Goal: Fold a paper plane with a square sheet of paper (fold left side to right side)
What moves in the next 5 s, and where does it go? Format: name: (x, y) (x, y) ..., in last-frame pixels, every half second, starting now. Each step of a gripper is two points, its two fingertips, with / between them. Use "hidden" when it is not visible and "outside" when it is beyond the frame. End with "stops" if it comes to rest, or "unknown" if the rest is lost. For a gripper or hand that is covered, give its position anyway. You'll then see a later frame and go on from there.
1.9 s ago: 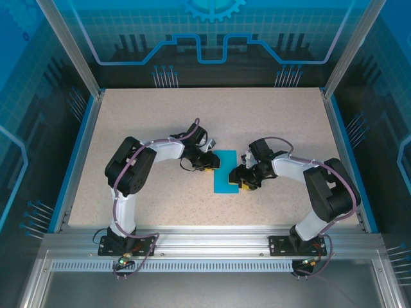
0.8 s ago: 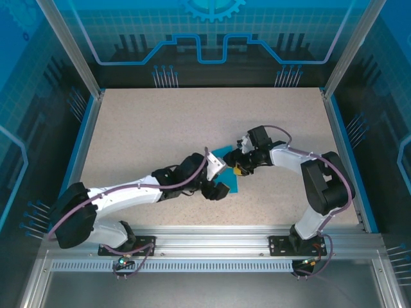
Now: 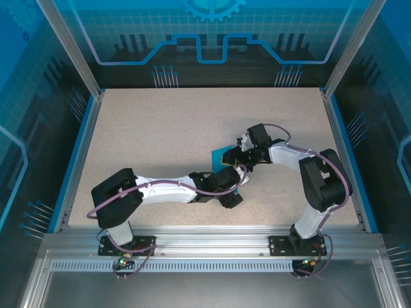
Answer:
robot's left gripper: (228, 183)/(238, 197) (230, 186)/(233, 190) (228, 184)/(228, 184) (224, 182)/(224, 182) (217, 176)/(217, 176) stops
robot's right gripper: (222, 163)/(229, 169) (222, 164)/(229, 169) (223, 164)/(231, 169) (233, 151)/(242, 156) (239, 181)/(240, 181) (235, 187)/(236, 187) stops

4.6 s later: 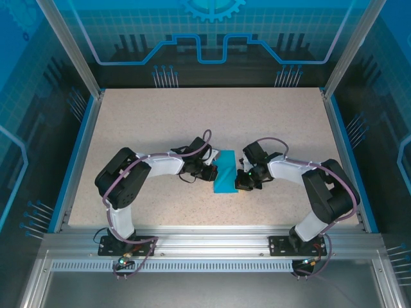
robot's left gripper: (215, 177)/(215, 177) (215, 177)/(215, 177) (215, 177)/(215, 177) (215, 177)/(215, 177) (215, 177)/(215, 177) (215, 176)/(216, 177) (213, 172)/(217, 174) (219, 186)/(222, 187) (219, 187)/(222, 188) (217, 188)/(220, 189) (217, 191)/(219, 192)
robot's right gripper: (237, 188)/(237, 188) (235, 184)/(236, 184) (224, 172)/(224, 172) (221, 173)/(221, 173) (223, 176)/(223, 176) stops

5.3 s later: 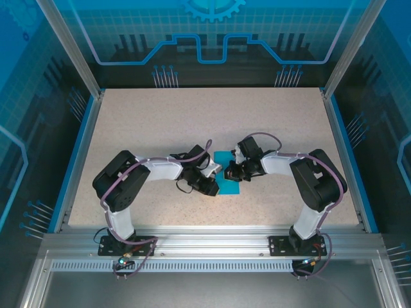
robot's right gripper: (225, 178)/(226, 178) (225, 178)/(226, 178) (225, 178)/(226, 178) (225, 176)/(226, 176) (222, 184)/(222, 184) (223, 185)/(223, 185) (226, 183)/(226, 183) (231, 178)/(232, 178) (237, 174)/(237, 174) (244, 168)/(244, 168) (232, 176)/(232, 176)

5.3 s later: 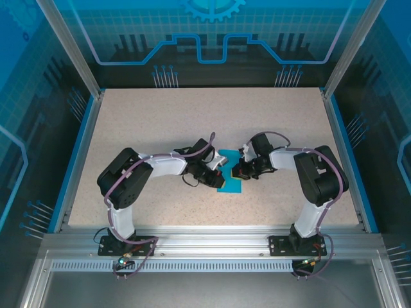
blue folded paper: (229, 171) (230, 171) (230, 171) (230, 171) (230, 171) (230, 171) (230, 171) (230, 170) (230, 171) (230, 154) (231, 126)
robot's left gripper: (223, 186)/(223, 186) (226, 186)/(226, 186) (221, 189)/(221, 189) (210, 187)/(210, 187) (217, 169)/(222, 170) (220, 169)/(225, 171) (221, 171)/(223, 172) (221, 168)/(221, 168) (221, 168)/(221, 168) (205, 157)/(213, 158) (198, 138)/(207, 135)
robot's right gripper: (232, 176)/(232, 176) (232, 176)/(232, 176) (232, 177)/(233, 177) (232, 171)/(234, 171) (236, 162)/(246, 163) (240, 168)/(249, 169) (241, 167)/(251, 169) (235, 170)/(245, 173) (229, 172)/(235, 175) (230, 167)/(230, 167) (233, 132)/(233, 132)

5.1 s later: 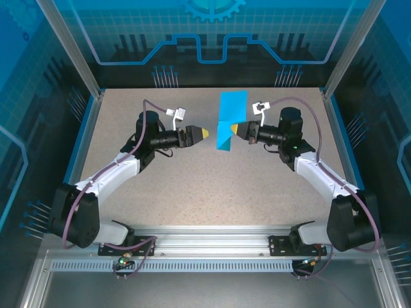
blue folded paper: (231, 121) (223, 121) (223, 123) (214, 138) (204, 153) (199, 166) (213, 166) stops
robot's left gripper: (200, 136)/(208, 134) (213, 135)/(218, 133) (214, 132)/(214, 132) (210, 141)/(210, 141) (194, 156)/(194, 156) (200, 168)/(202, 169) (217, 170)/(226, 173) (199, 153)/(211, 152) (190, 168)/(201, 163) (193, 170)/(203, 164) (198, 171)/(208, 166)
robot's right gripper: (232, 127)/(232, 127) (224, 124)/(224, 124) (224, 130)/(225, 130) (246, 138)/(259, 140) (270, 153)/(290, 158) (270, 156)/(289, 160) (265, 163)/(282, 167) (244, 164)/(256, 166) (224, 151)/(227, 151) stops

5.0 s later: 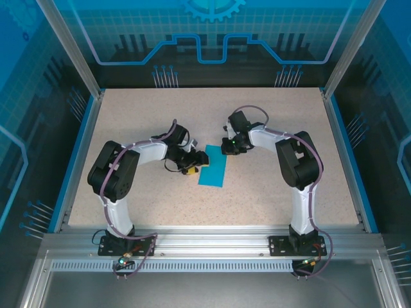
robot's left gripper: (198, 171)/(208, 166) (201, 172)/(210, 168) (200, 172)/(209, 168) (201, 169)/(210, 166) (200, 169)/(211, 166) (199, 170)/(210, 167) (200, 171)/(211, 169) (203, 171)/(210, 169) (207, 170)/(208, 170) stops
robot's right gripper: (224, 153)/(225, 152) (224, 153)/(225, 153) (224, 153)/(225, 153) (224, 152)/(225, 152) (223, 153)/(225, 152) (223, 153)/(225, 153) (223, 152)/(225, 152) (223, 152)/(225, 152) (220, 152)/(227, 151) (221, 169)/(231, 163) (214, 186)/(220, 181)

